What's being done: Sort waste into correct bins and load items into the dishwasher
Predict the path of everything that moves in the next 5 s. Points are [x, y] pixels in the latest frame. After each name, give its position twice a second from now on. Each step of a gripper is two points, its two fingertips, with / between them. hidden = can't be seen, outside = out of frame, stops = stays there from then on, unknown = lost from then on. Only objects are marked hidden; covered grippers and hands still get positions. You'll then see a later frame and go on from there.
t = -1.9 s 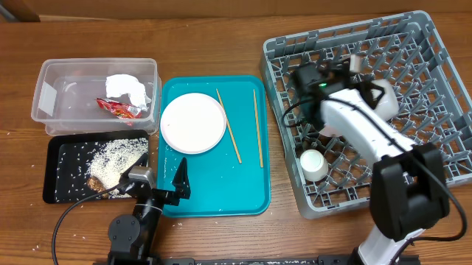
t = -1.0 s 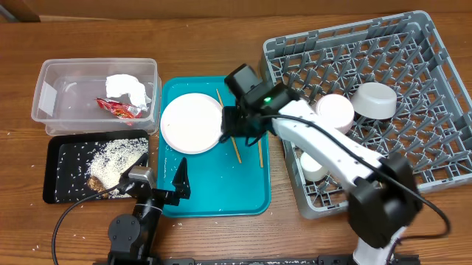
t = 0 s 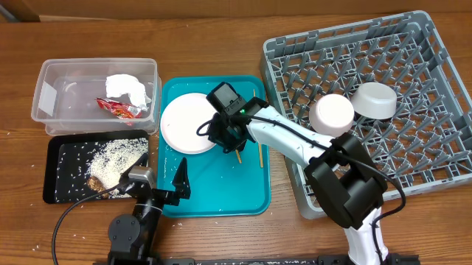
pale pink plate: [193, 123] [193, 133] [240, 71] [307, 47] [308, 55] [322, 50] [315, 65] stops
wooden chopstick: [229, 126] [229, 126] [229, 126] [229, 126] [229, 126] [229, 126] [229, 126] [229, 126] [229, 126] [231, 132] [204, 124]
robot's right gripper: [213, 139]/[220, 142] [224, 145]/[224, 146] [286, 80]/[287, 80] [355, 60]/[355, 60] [349, 67]/[349, 67] [352, 58]/[353, 58] [330, 71]/[345, 68] [232, 115]/[248, 109] [221, 144]/[236, 141] [238, 145]/[238, 145] [237, 106]/[241, 106]

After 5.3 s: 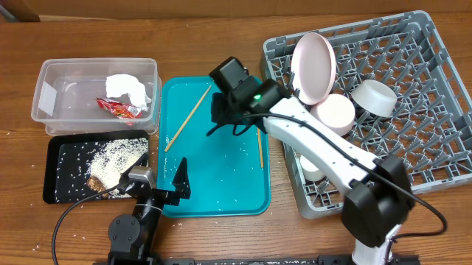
wooden chopstick: [258, 128] [258, 128] [258, 129] [256, 135] [276, 119] [295, 105] [294, 110] stops
robot's right gripper: [218, 111]/[225, 112] [232, 123]/[246, 120] [252, 130]/[262, 128] [256, 137]/[257, 137] [269, 99]/[269, 99] [292, 99]/[298, 97] [213, 84]/[237, 81] [175, 94]/[194, 96] [186, 111]/[203, 114] [183, 104]/[200, 105] [167, 102]/[185, 100]

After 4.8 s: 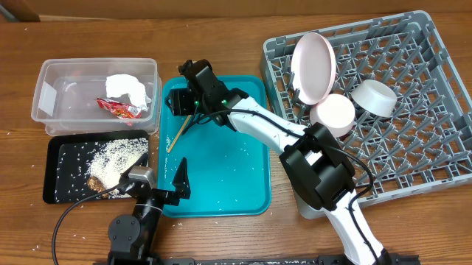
wooden chopstick: [187, 118] [199, 133] [212, 150] [212, 154] [215, 150] [232, 135] [264, 75] hidden hidden [294, 109] [294, 109]
robot's right gripper: [168, 101]/[185, 98] [174, 113]/[191, 110] [212, 123]/[227, 117] [225, 160]/[232, 145] [231, 156]/[233, 152] [249, 148]/[249, 148] [280, 96]/[280, 95] [283, 114]/[302, 108] [259, 126]/[297, 101] [341, 135]/[395, 113] [342, 130]/[389, 121]

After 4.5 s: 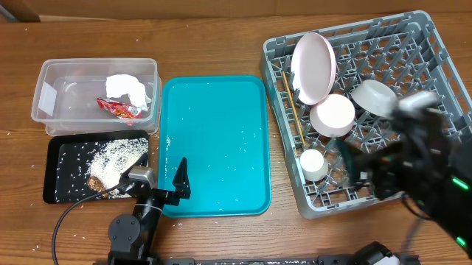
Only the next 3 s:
robot's right gripper: [341, 135]/[395, 113] [342, 130]/[389, 121] [330, 154]/[371, 145] [326, 154]/[365, 145] stops

